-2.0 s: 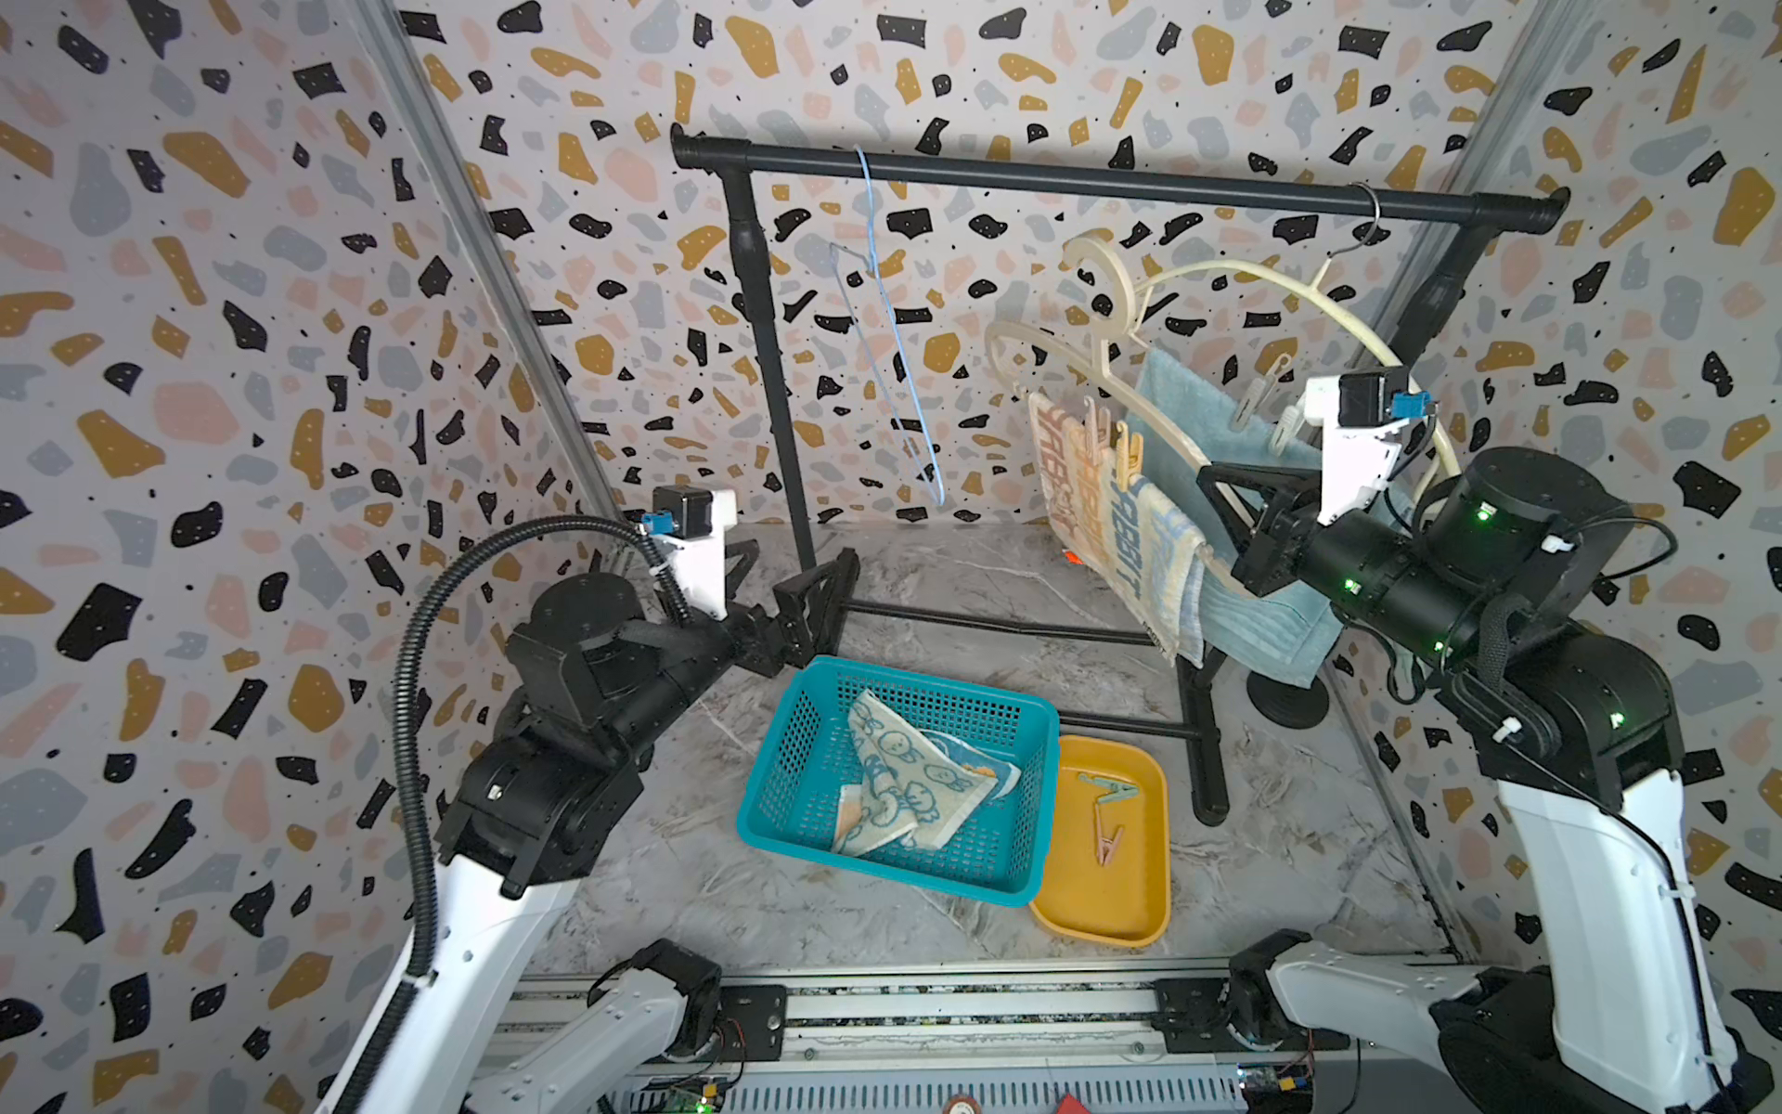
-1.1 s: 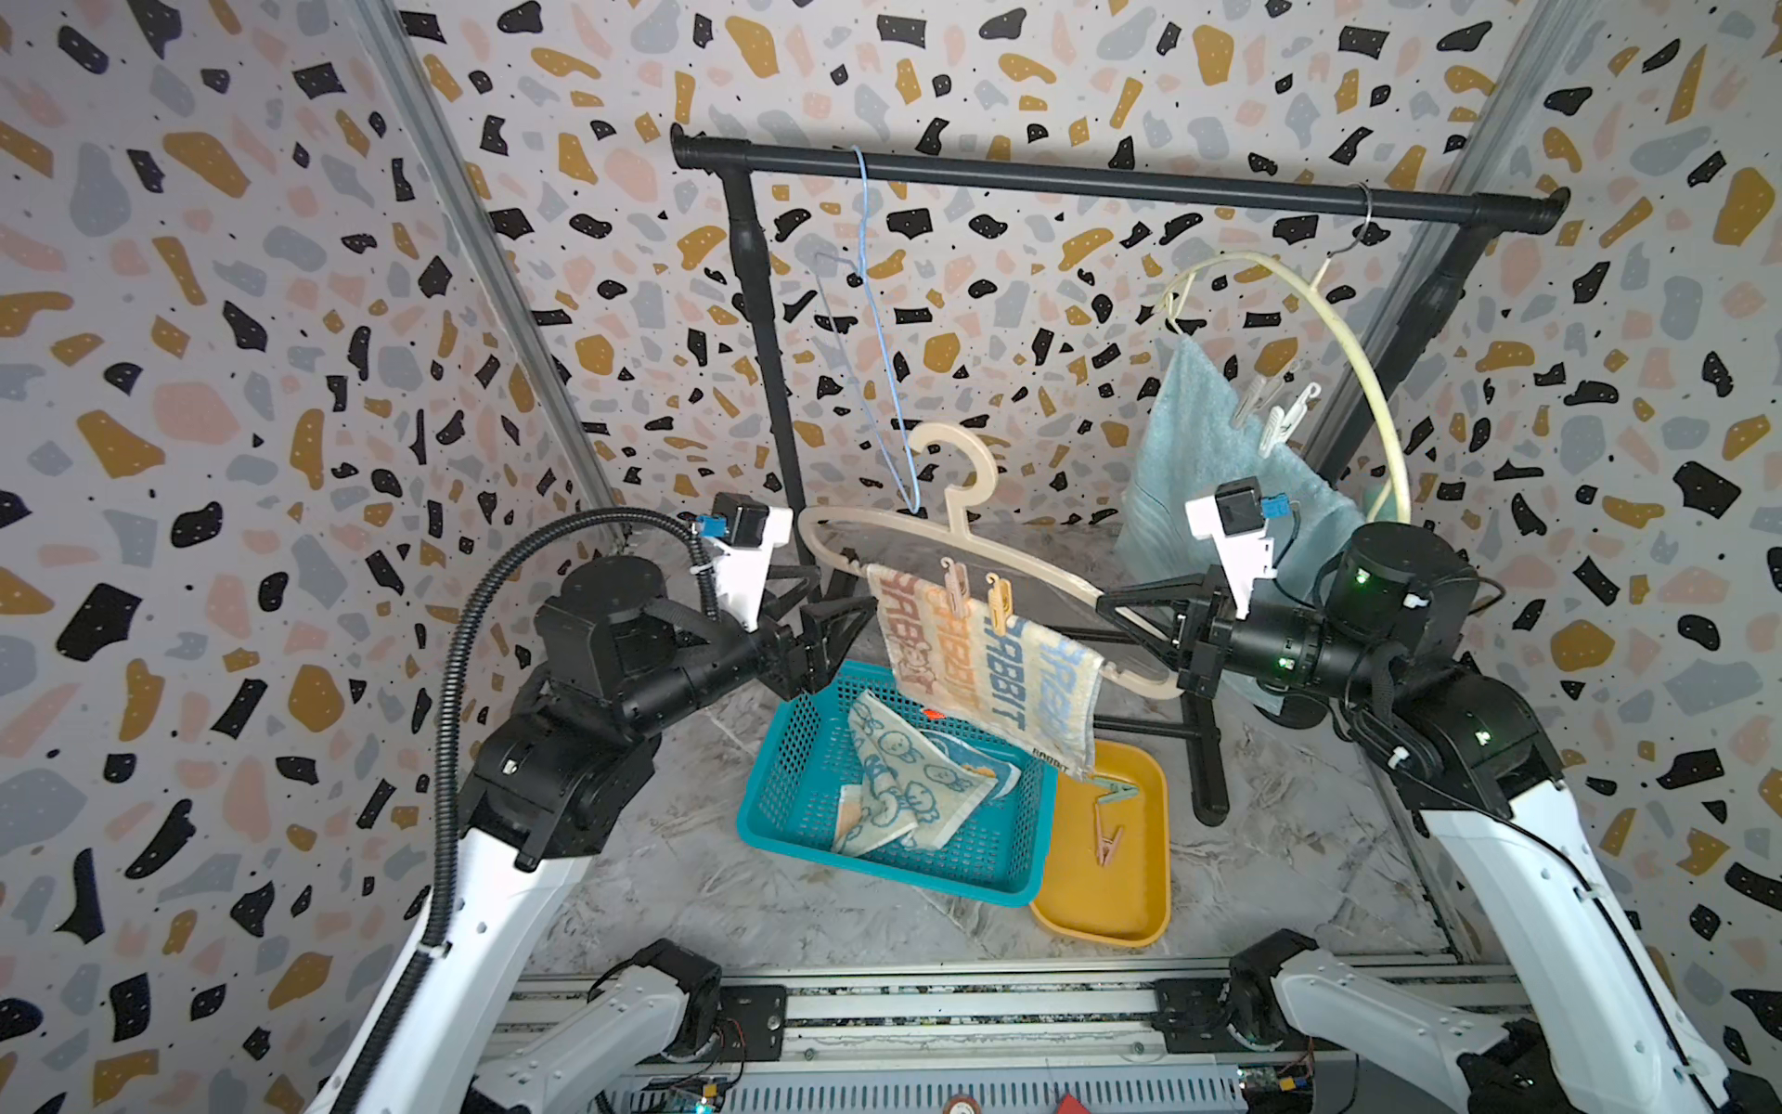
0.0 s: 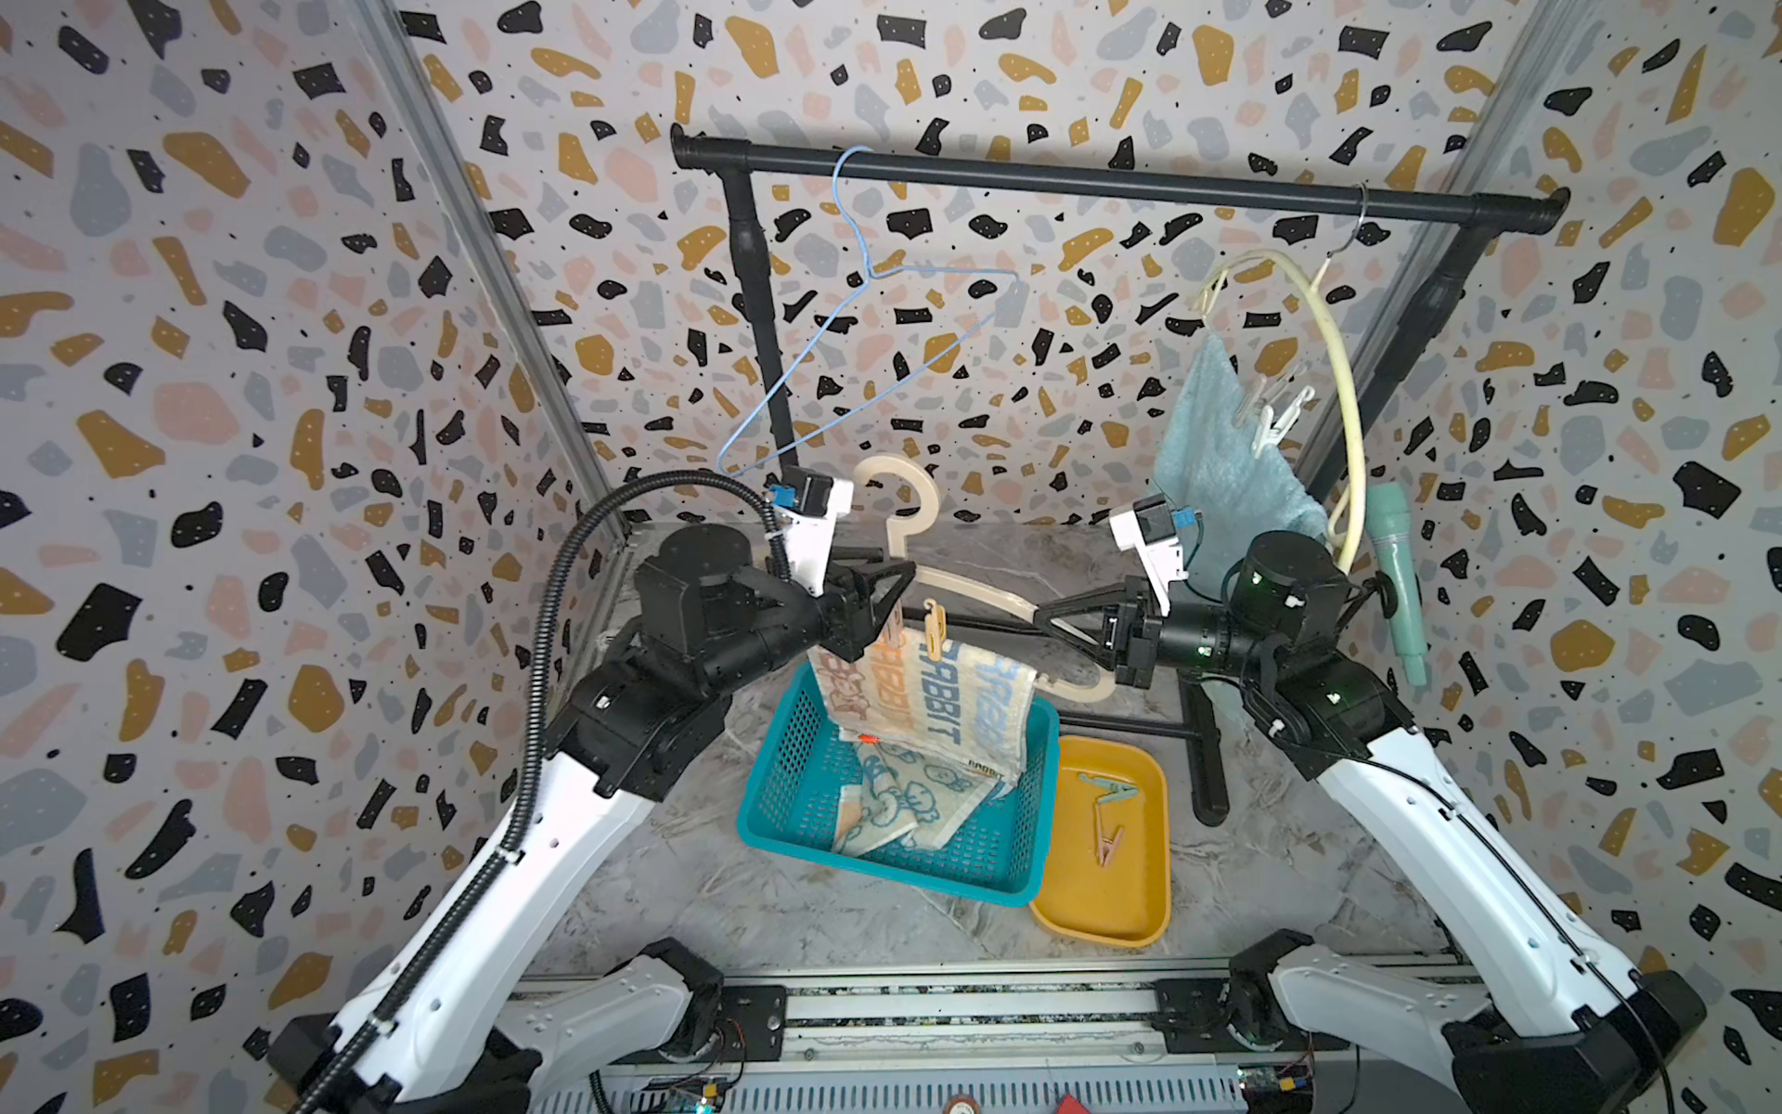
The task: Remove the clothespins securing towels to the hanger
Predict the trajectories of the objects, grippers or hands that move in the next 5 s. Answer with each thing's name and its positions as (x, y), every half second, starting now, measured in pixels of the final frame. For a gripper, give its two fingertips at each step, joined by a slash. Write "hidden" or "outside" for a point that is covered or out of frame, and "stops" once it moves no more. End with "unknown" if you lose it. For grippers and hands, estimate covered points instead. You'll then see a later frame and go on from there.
beige plastic hanger: (933, 593) (927, 585) (919, 585) (916, 582) (910, 576) (894, 568) (900, 564) (902, 559) (905, 555) stops
orange clothespin: (936, 627) (930, 615) (925, 621) (922, 621) (916, 615) (902, 607) (910, 607) (917, 605) (922, 602) (928, 598) (934, 594)
robot's left gripper: (885, 556)/(914, 570) (891, 539)/(914, 548) (880, 531)/(905, 538) (895, 528)/(906, 531) (884, 523)/(896, 526) (868, 521)/(880, 523) (875, 511)/(886, 513) (880, 513)/(892, 515) (884, 514)/(895, 516) (889, 507)/(900, 508) (899, 508)/(910, 509)
robot's right gripper: (1034, 617)/(1034, 615) (1025, 607)/(1026, 605) (1022, 610)/(1023, 609) (1020, 610)/(1020, 608) (1016, 612)/(1024, 592) (1020, 623)/(1028, 586) (949, 697)/(960, 650) (919, 685)/(943, 645) (912, 650)/(945, 616) (916, 625)/(954, 595) (918, 603)/(959, 573)

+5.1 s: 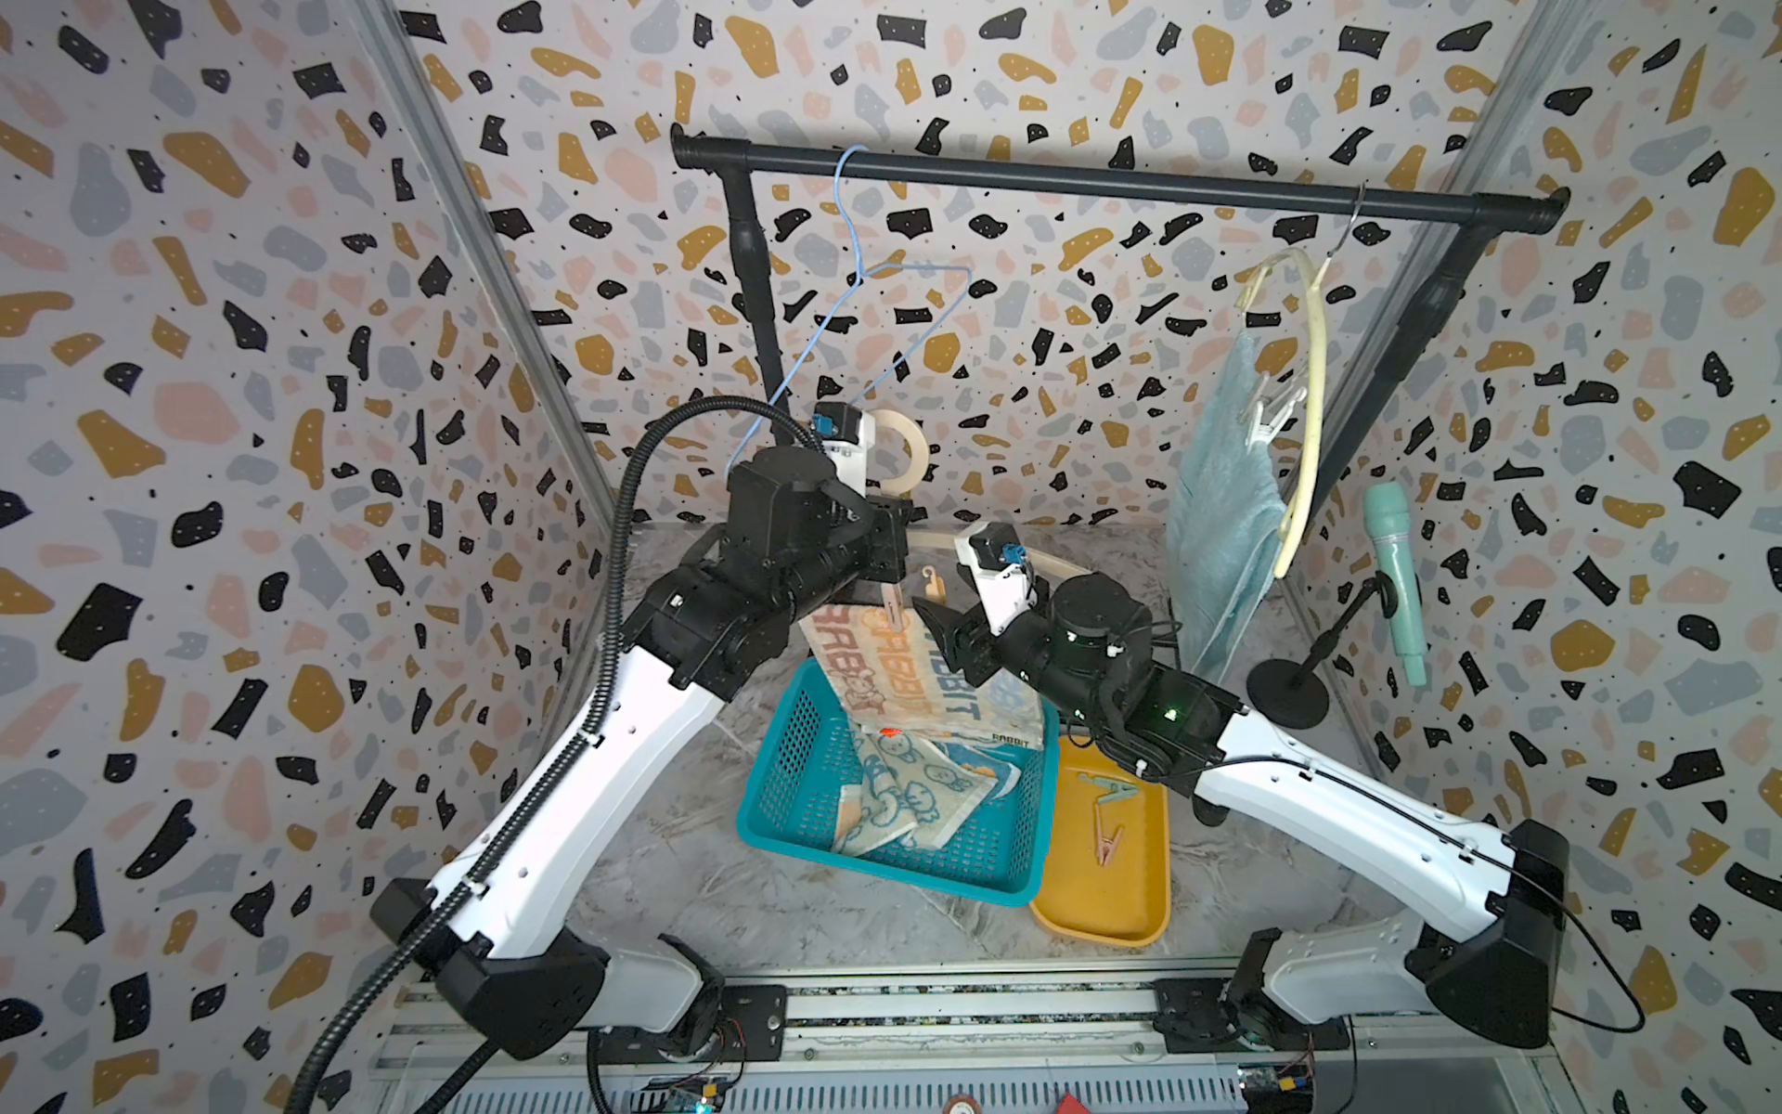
robot's right gripper: (917, 598)/(959, 568) (927, 594)/(968, 565) (945, 589)/(982, 560) (935, 605)/(968, 575) (928, 609)/(956, 581) (931, 612)/(951, 592) (929, 616)/(948, 595) (924, 615)/(946, 592) (925, 611)/(936, 599) stops

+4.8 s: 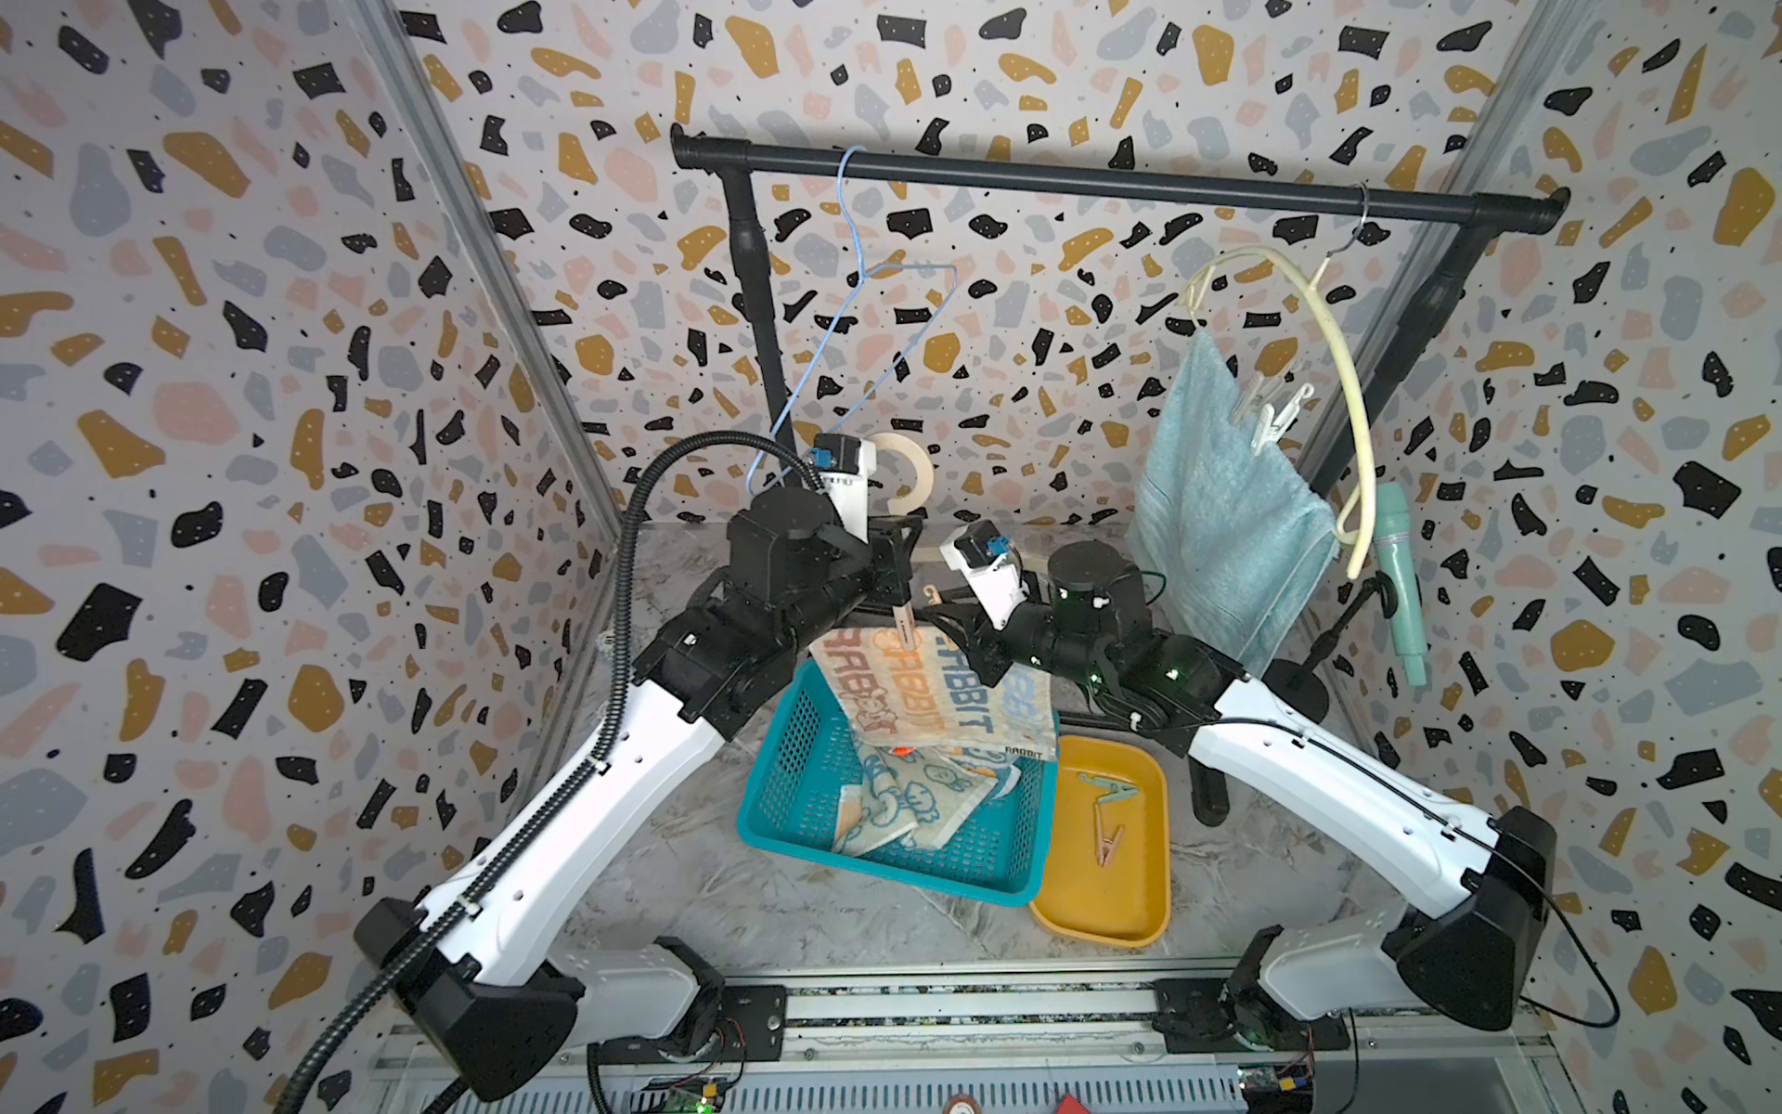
RABBIT lettered towel: (933, 688) (933, 691) (933, 691) (935, 685) (930, 680) (917, 670) (908, 665) (904, 663) (901, 665) (897, 675) (897, 683)
orange clothespin: (936, 604) (952, 610) (955, 607) (962, 596) (969, 597) (987, 606) (1022, 631) (1054, 661) (1081, 700) (1099, 760) (1105, 787)
robot's left gripper: (906, 521)/(916, 522) (903, 523)/(914, 524) (902, 523)/(913, 524) (903, 524)/(914, 524) (891, 519)/(902, 519) (874, 511)/(886, 511) (862, 504)/(874, 505) (863, 505)/(875, 507) (864, 506)/(876, 508) (864, 511)/(876, 514) (867, 524)/(879, 527)
robot's right gripper: (924, 613)/(933, 603) (937, 616)/(945, 607) (938, 612)/(946, 603) (944, 595)/(952, 586) (950, 600)/(958, 591) (965, 605)/(973, 597) (1002, 633)/(1011, 625) (1042, 668)/(1051, 662) (1068, 693)/(1078, 689) (1092, 752)/(1102, 750) (1100, 778)/(1111, 777)

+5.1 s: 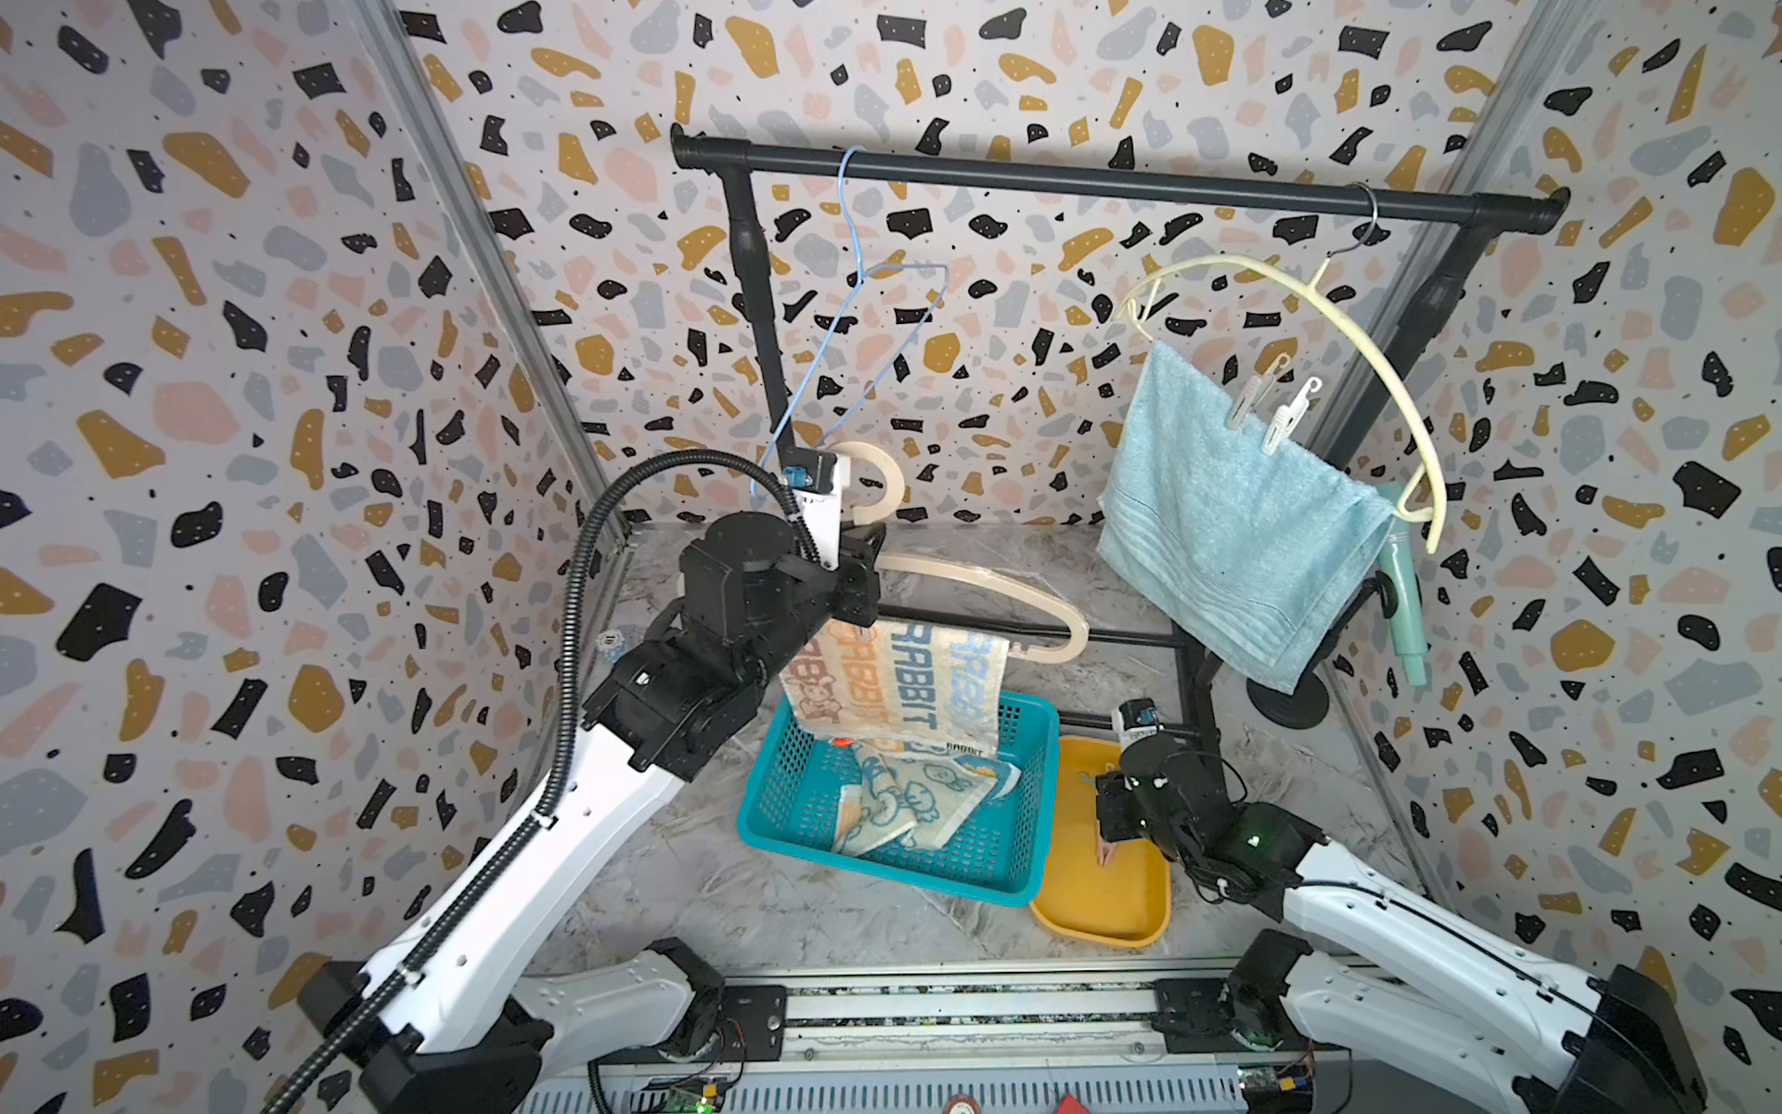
beige plastic hanger: (888, 571) (888, 571) (891, 574) (897, 585) (902, 590) (907, 593) (912, 595) (912, 599) (911, 602) (913, 604) (929, 603)
RABBIT lettered towel: (897, 685) (897, 685) (899, 688) (897, 693) (897, 699) (902, 702) (907, 704) (909, 706) (912, 708) stops
robot's left gripper: (867, 526)/(879, 528) (868, 526)/(879, 529) (872, 528)/(883, 531) (879, 540)/(890, 543) (889, 548)/(901, 552) (902, 550)/(913, 555) (908, 551)/(919, 556) (908, 554)/(919, 559) (907, 558)/(918, 563) (887, 531)/(934, 553) (880, 573)/(922, 599)
robot's right gripper: (1101, 781)/(1113, 780) (1093, 777)/(1124, 774) (1077, 721)/(1110, 714) (1073, 664)/(1104, 648) (1031, 633)/(1058, 609) (984, 628)/(1007, 600) (962, 612)/(981, 587) (951, 615)/(968, 590) (950, 619)/(955, 612) (954, 624)/(956, 621) (980, 618)/(981, 615)

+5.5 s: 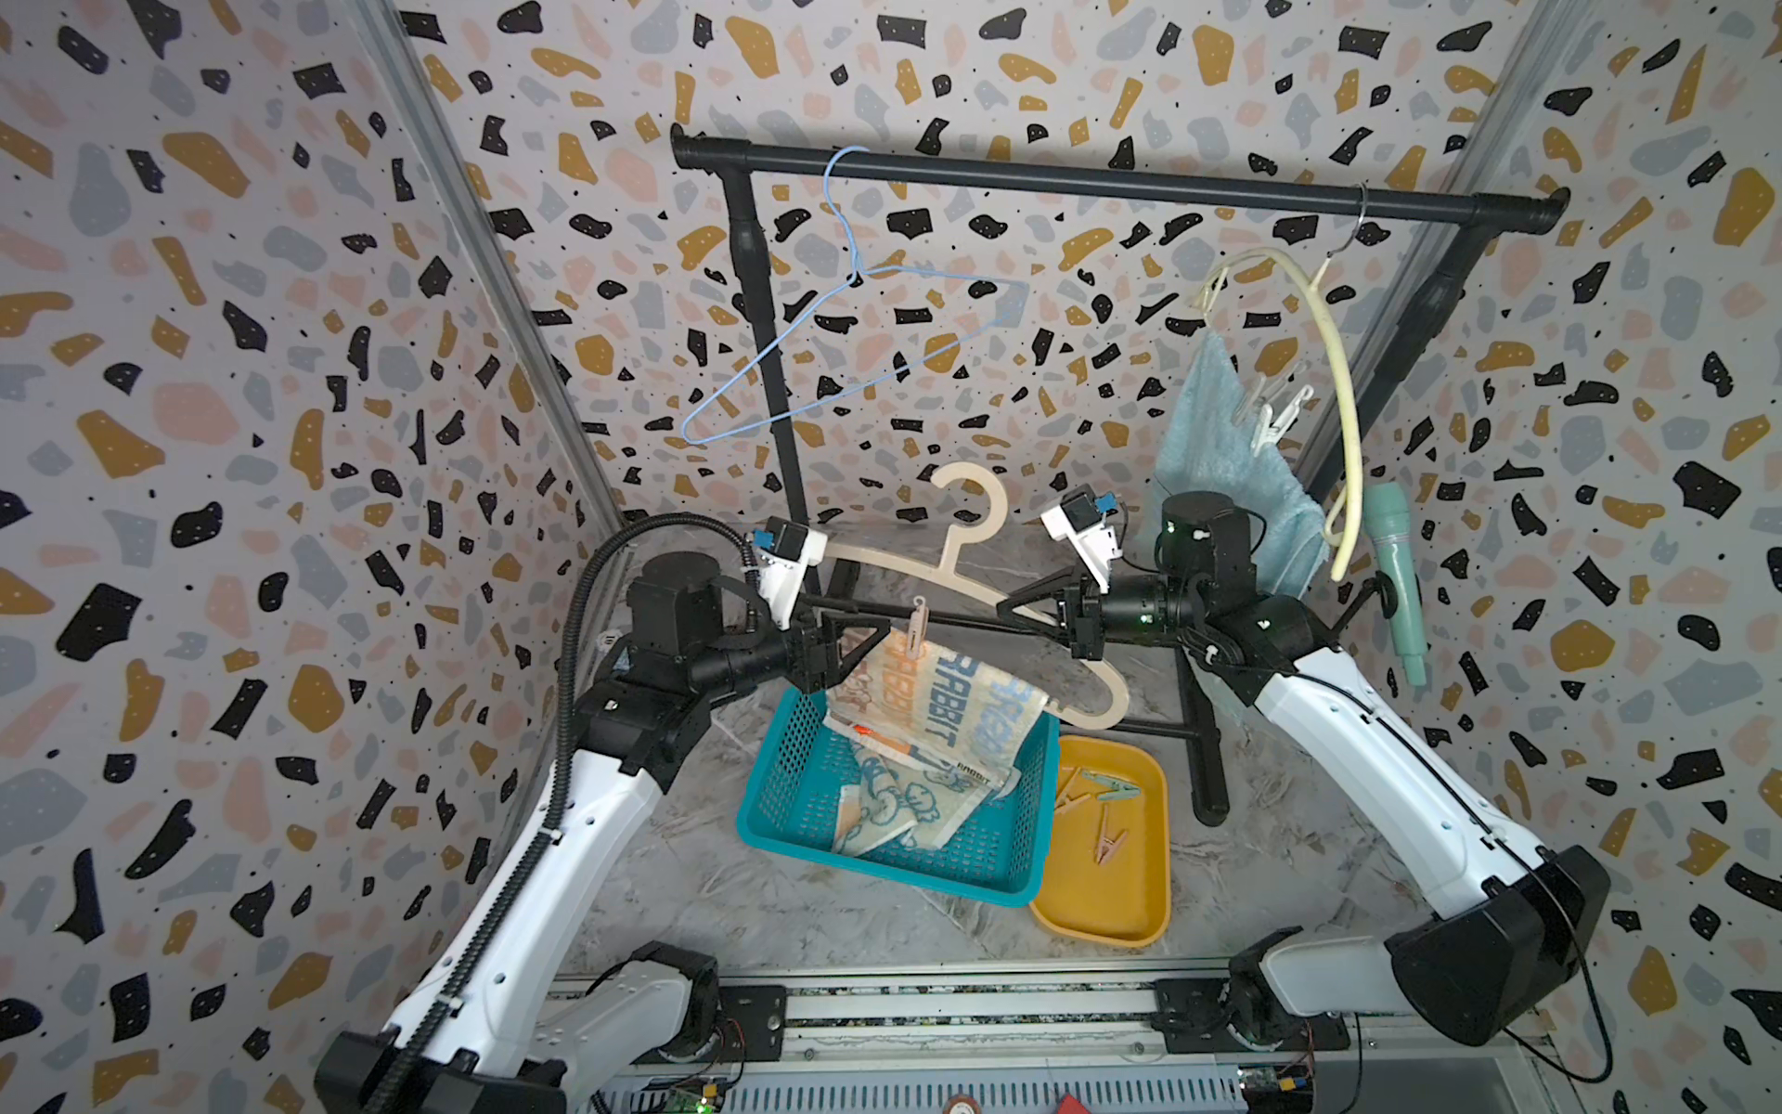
RABBIT lettered towel: (936, 707) (927, 716) (927, 720) (923, 725) stops
pink clothespin: (916, 624) (908, 632) (908, 636) (905, 642) (905, 651) (905, 656) (905, 657) (905, 657) (903, 656) (897, 652) (883, 649)
robot's left gripper: (857, 610)/(886, 626) (864, 610)/(894, 631) (889, 621)/(916, 646) (899, 616)/(924, 641) (914, 624)/(936, 650) (919, 635)/(933, 654) (921, 641)/(930, 654) (922, 645)/(928, 653) (919, 640)/(925, 645) (915, 621)/(920, 626) (899, 616)/(906, 622)

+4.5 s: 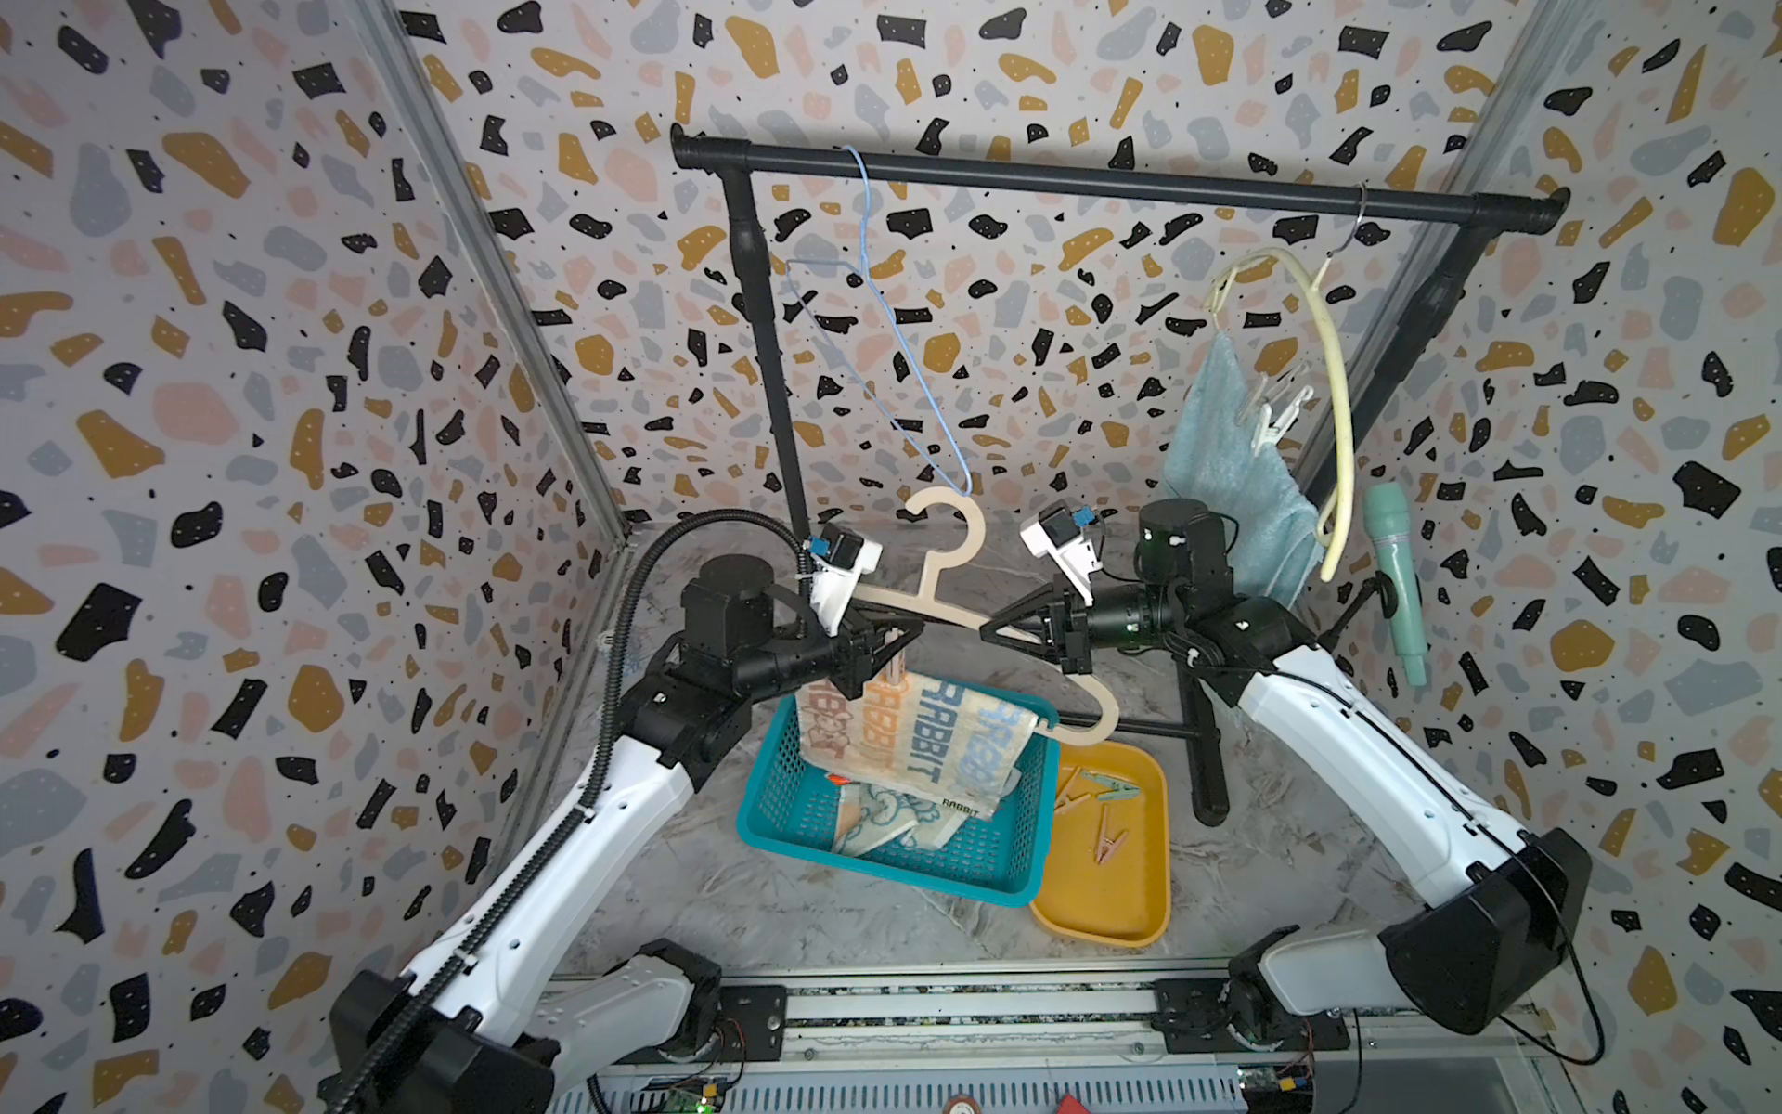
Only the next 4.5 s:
beige plastic hanger: (927, 621) (925, 613) (922, 607) (922, 607) (922, 600) (920, 597) (919, 593) stops
RABBIT lettered towel: (916, 735) (916, 730) (913, 721) (909, 710) (905, 701) (903, 695) (902, 692) stops
pink clothespin: (897, 652) (883, 649) (910, 693) (964, 738) (1008, 773) (1029, 795) (1045, 811) (1061, 827) (1078, 834) (1096, 837)
robot's left gripper: (915, 621)/(920, 626) (899, 616)/(906, 622) (923, 673)/(929, 679) (979, 717)/(985, 723) (1025, 742)/(1031, 748) (1045, 759)/(1051, 765) (1064, 779)/(1071, 784) (1074, 795)/(1081, 799) (1094, 797)/(1101, 802) (1101, 808)/(1113, 814)
robot's right gripper: (982, 631)/(983, 629) (978, 624)/(978, 621) (975, 617)/(976, 615) (973, 617)/(974, 615) (974, 610)/(975, 608) (972, 607)/(973, 605) stops

